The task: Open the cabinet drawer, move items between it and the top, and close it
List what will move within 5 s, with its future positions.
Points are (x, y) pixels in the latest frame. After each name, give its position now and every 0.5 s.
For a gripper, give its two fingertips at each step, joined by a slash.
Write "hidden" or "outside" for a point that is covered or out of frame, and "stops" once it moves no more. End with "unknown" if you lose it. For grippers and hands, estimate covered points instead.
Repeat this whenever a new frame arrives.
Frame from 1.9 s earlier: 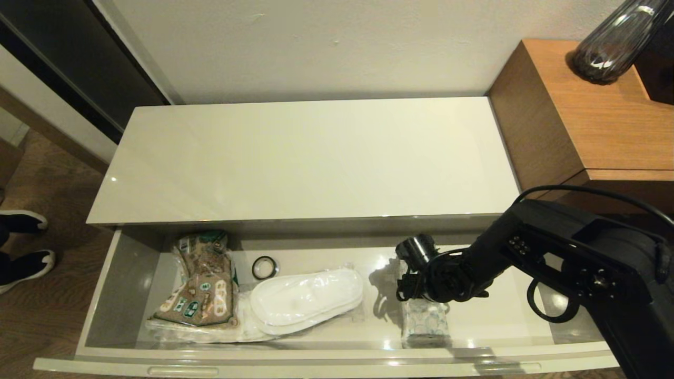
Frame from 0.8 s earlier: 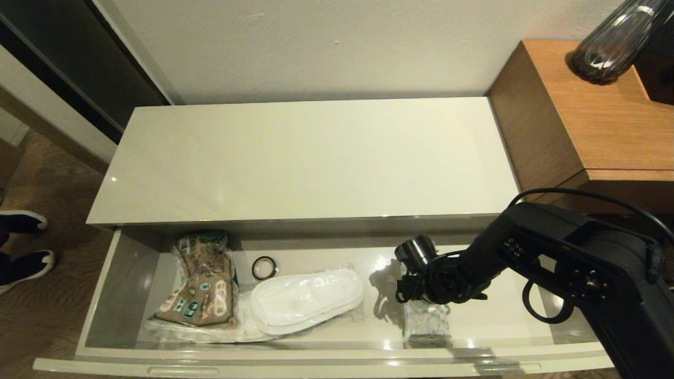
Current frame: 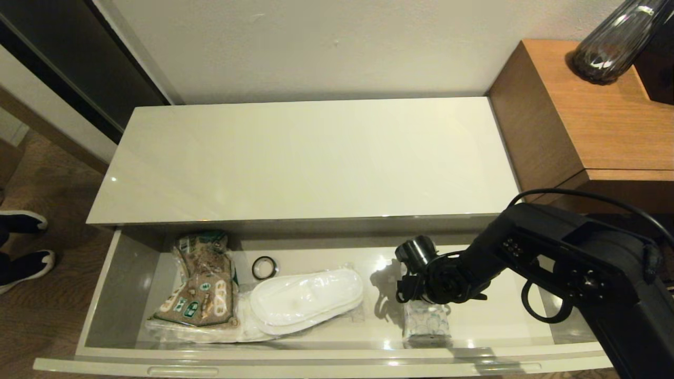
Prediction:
white tissue pack: (424, 304) (426, 304) (427, 304) (427, 302) (429, 294) (433, 287) (441, 279) (452, 282) (461, 282) (466, 277) (472, 245)
robot's right gripper: (400, 291)/(440, 292) (403, 293)/(443, 293) (403, 295)/(443, 296) (408, 293)/(436, 293) (414, 287)/(433, 287) (419, 283)/(438, 283) (428, 276)/(448, 276) (440, 280)/(462, 280) (443, 282)/(466, 282) (448, 278)/(472, 278) (450, 246)/(475, 246)

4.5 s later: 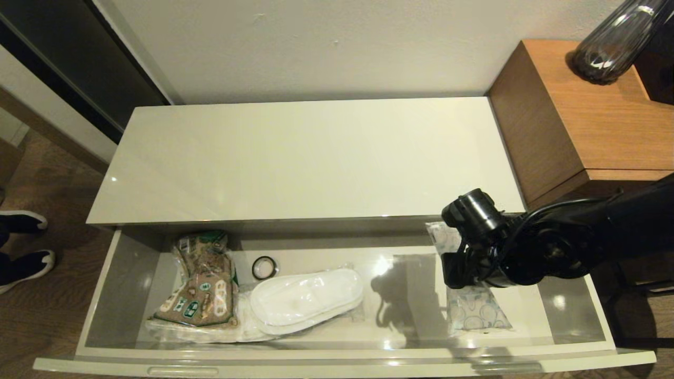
white tissue pack: (467, 277) (472, 242) (473, 186) (466, 183) (466, 179) (469, 174) stops
robot's right gripper: (448, 277)/(472, 276) (450, 243)/(475, 242) (453, 185)/(477, 185) (447, 183)/(468, 182) (446, 180)/(467, 179) (450, 174)/(474, 172) (443, 169)/(481, 166) (446, 163)/(491, 160) (449, 161)/(500, 156) (455, 165)/(513, 162) (467, 173)/(516, 171)

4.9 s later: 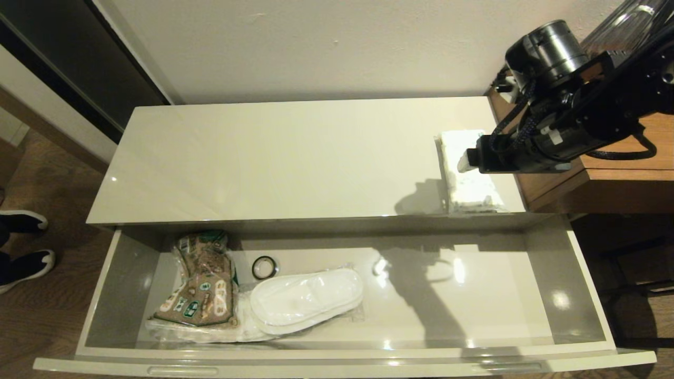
robot's right gripper: (460, 173)/(519, 170) (485, 178)/(505, 178) (510, 184)/(511, 184) (557, 202)/(560, 202) (671, 228)/(673, 229) outside outside outside outside outside outside

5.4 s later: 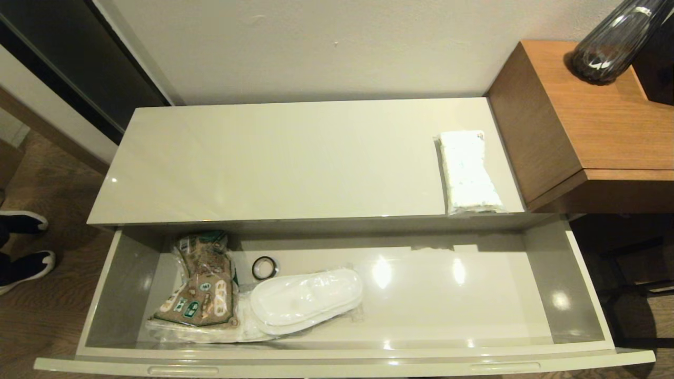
robot's left gripper: outside outside outside outside outside (38, 351)/(41, 353) (106, 335)/(108, 336) (138, 334)/(140, 335) (182, 308)/(183, 309) (231, 291)/(232, 293) (252, 300)/(253, 301)

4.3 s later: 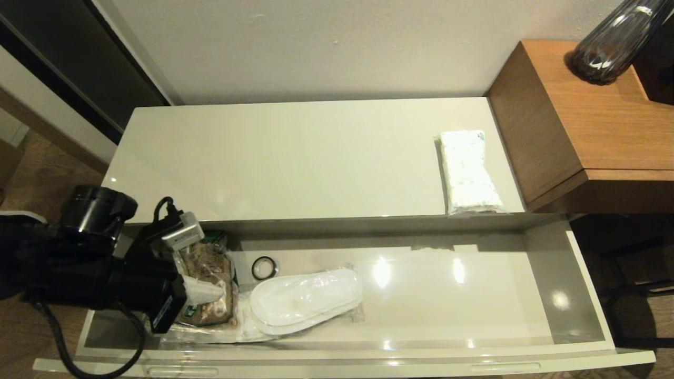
robot's left gripper: (219, 290)/(220, 292) (248, 297)/(249, 298) (249, 288)/(250, 289) (241, 294)/(242, 296) (271, 293)/(272, 294) (274, 302)/(275, 304) (278, 302)/(279, 304) (282, 301)/(282, 302) (283, 301)/(284, 303) (285, 300)/(288, 309) (284, 291)/(293, 322)

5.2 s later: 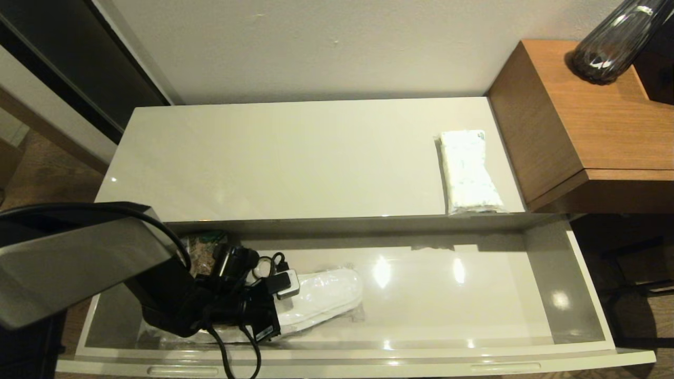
robot's left gripper: (285, 290)/(296, 326) (290, 287)/(302, 326) (295, 280)/(308, 320) (298, 284)/(311, 325) (300, 280)/(314, 321) (301, 281)/(314, 321) (301, 283)/(314, 323) (303, 281)/(316, 320) (302, 283)/(315, 323) (302, 277)/(316, 316) (304, 274)/(318, 311)

